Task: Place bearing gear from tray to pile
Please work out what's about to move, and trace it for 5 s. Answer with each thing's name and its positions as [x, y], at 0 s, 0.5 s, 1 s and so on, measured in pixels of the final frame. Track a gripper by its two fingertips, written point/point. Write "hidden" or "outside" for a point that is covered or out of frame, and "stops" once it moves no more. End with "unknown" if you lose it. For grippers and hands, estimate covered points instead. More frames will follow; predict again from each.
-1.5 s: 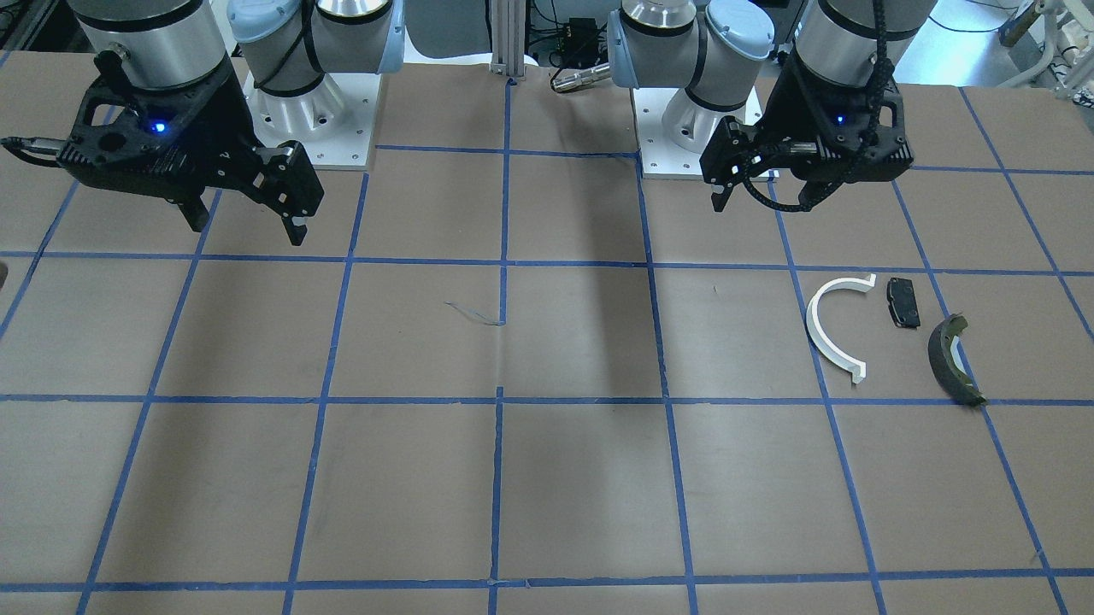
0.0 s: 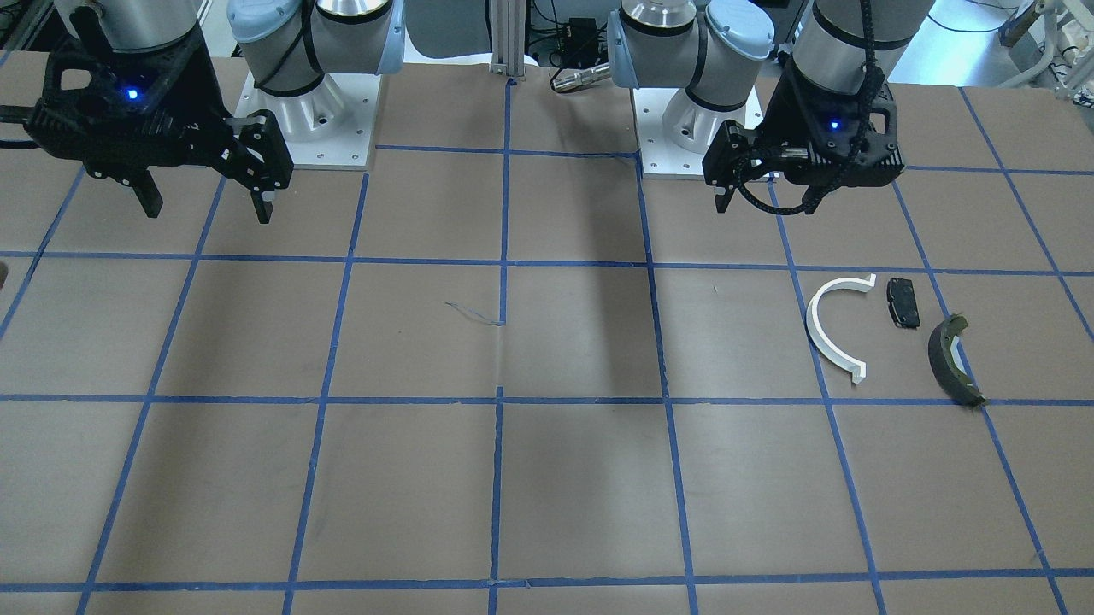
robot's right gripper: [260, 216]/[158, 211] [142, 213]/[32, 239] outside outside outside outside outside outside outside outside outside

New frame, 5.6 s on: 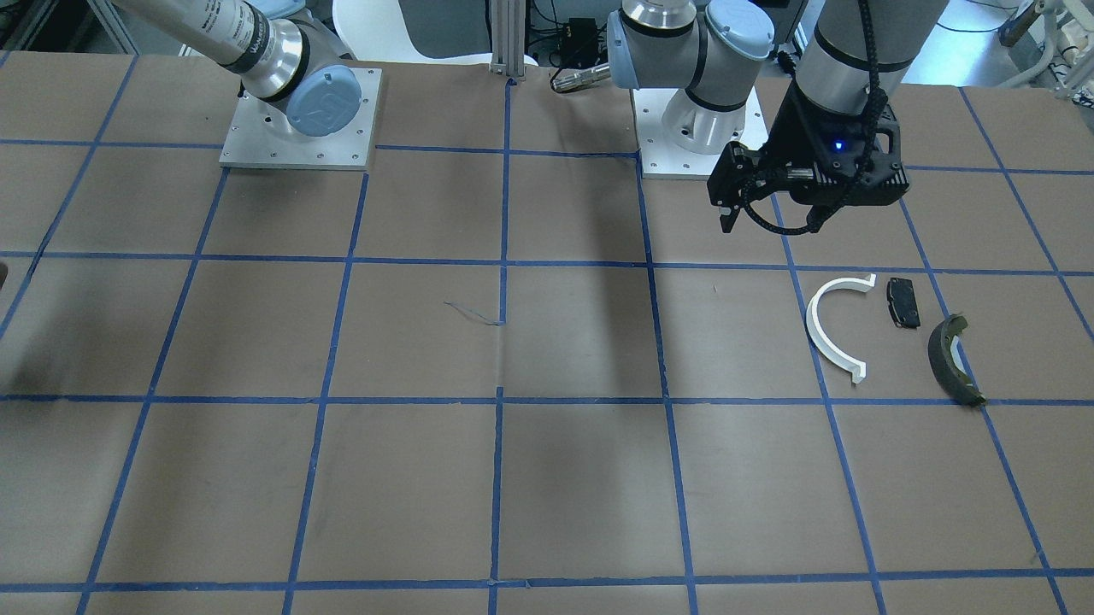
robot's left gripper: [805, 229]/[726, 229] [805, 231]/[726, 230] [815, 232]/[736, 233] [822, 234]/[742, 236] [820, 236]/[741, 238] [782, 247]/[707, 243] [757, 279]/[687, 275] [706, 306]/[638, 301] [635, 348]/[570, 340] [589, 380]/[527, 369] [570, 402]/[511, 390]
robot's right gripper: outside outside [31, 330]/[17, 347] [286, 354]/[270, 367] [475, 380]/[458, 387] [525, 373]/[507, 380] [525, 367]/[468, 393] [342, 361]/[271, 386] [114, 319]/[39, 349] outside outside

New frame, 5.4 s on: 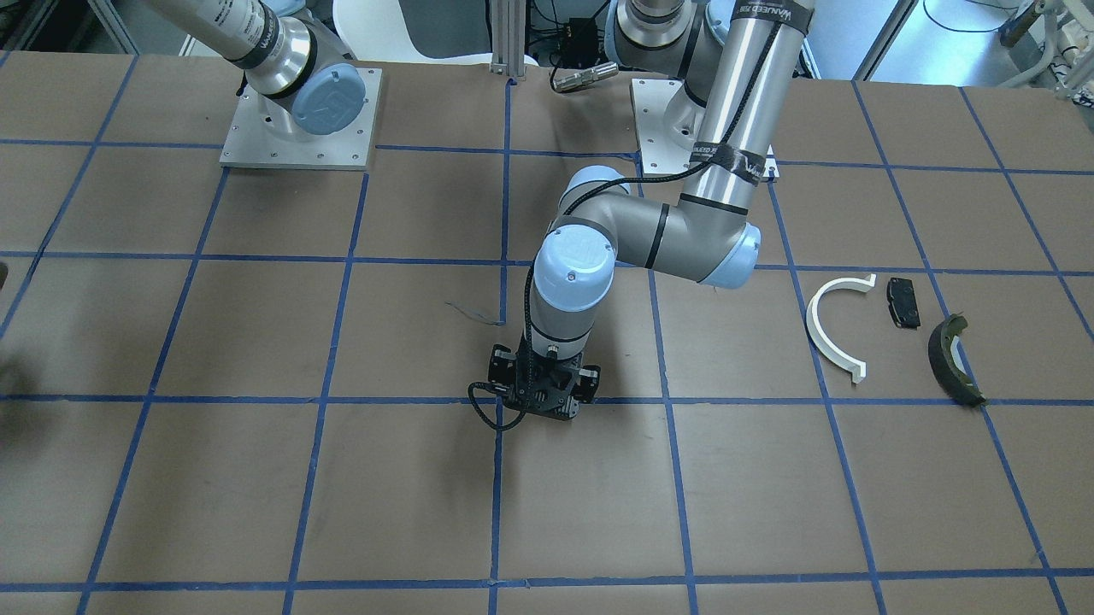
robot's left gripper: [562, 406]/[507, 394] [552, 399]/[501, 387] [545, 396]/[507, 387] [539, 388]/[515, 382] [536, 385]/[521, 382] [598, 394]/[582, 391] [774, 405]/[756, 403] [894, 379]/[877, 377] [918, 357]/[903, 355] [901, 361]/[887, 359] [882, 355]/[868, 353]
robot's right gripper: outside outside outside outside outside outside outside outside outside [246, 349]/[226, 349] [442, 336]/[425, 333]

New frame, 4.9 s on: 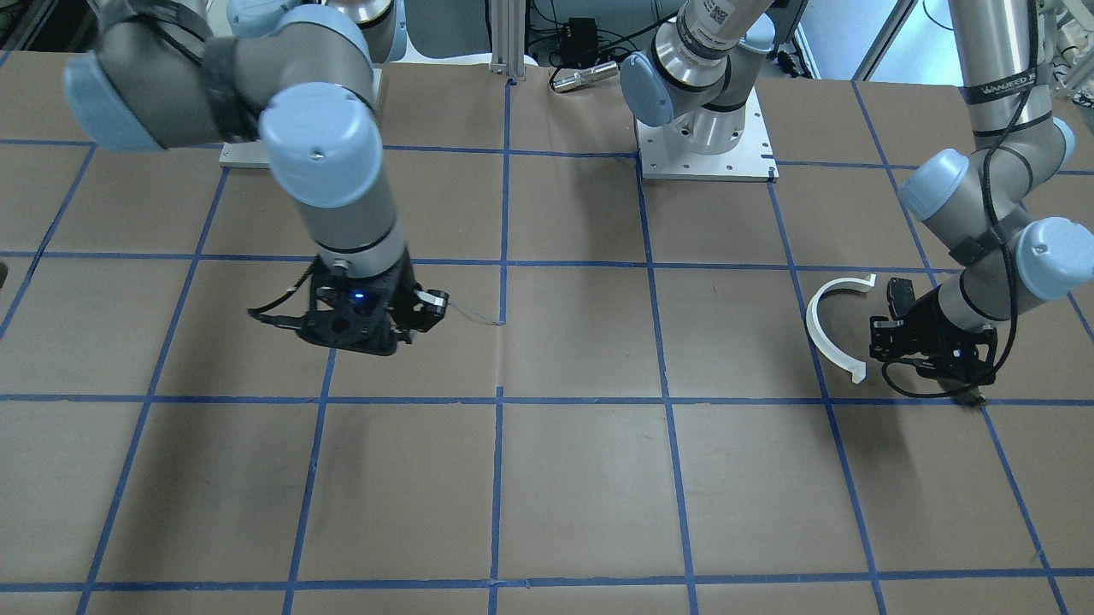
robot's left gripper: [885, 356]/[871, 354] [879, 354]/[866, 351] [886, 352]/[864, 349] [925, 364]/[868, 355] [903, 383]/[836, 378] [749, 384]/[679, 379] [612, 368]/[546, 357] [559, 368]/[498, 354] [537, 381]/[479, 367] [529, 383]/[476, 370] [523, 383]/[484, 373]
robot's right gripper: [401, 334]/[383, 331] [490, 347]/[474, 344] [500, 363]/[483, 361] [517, 370]/[452, 368] [404, 344]/[323, 334] [302, 239]/[204, 236] [294, 218]/[195, 211] [300, 216]/[209, 201] [304, 222]/[213, 207] stops

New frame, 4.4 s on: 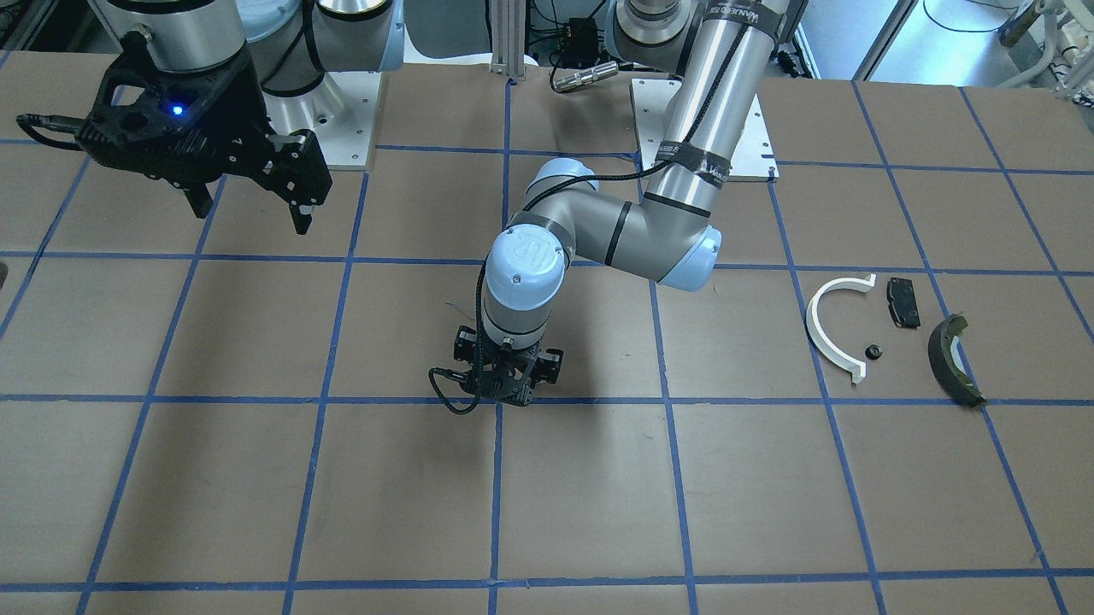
robot's left gripper: [530, 383]/[476, 369] [524, 383]/[482, 372] [512, 382]/[494, 377] [534, 388]/[515, 383] [654, 407]/[634, 403] [816, 398]/[794, 394] [916, 376]/[895, 371] [922, 369]/[903, 364] [901, 363]/[883, 359] stops

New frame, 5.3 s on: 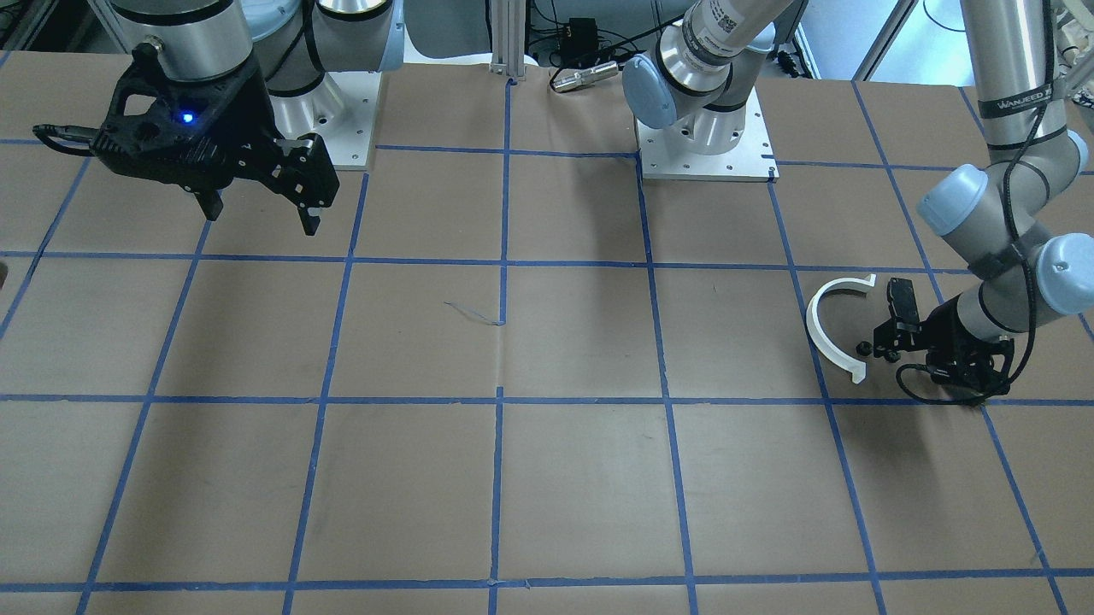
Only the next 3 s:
robot's left gripper: [920, 363]/[875, 354] [952, 355]/[900, 346] [954, 318]/[889, 316] [816, 262]/[742, 265] [736, 224]/[661, 222] [769, 207]/[696, 206] [776, 202]/[704, 202]

